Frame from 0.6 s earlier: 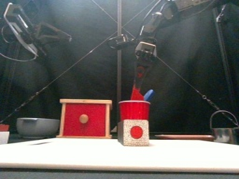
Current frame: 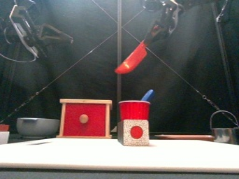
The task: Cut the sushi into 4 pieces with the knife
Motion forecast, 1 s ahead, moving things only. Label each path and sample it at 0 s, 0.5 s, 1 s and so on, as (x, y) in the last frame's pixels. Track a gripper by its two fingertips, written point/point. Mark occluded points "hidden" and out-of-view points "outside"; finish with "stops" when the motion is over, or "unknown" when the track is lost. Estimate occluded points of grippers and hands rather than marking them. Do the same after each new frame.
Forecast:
red plastic knife: (136, 54) (141, 47) (138, 51)
left gripper: (72, 39)/(72, 42) (86, 39)/(87, 56) (116, 50)/(114, 66)
right gripper: (146, 45)/(144, 43) (156, 40)/(155, 38) (155, 44)/(153, 41)

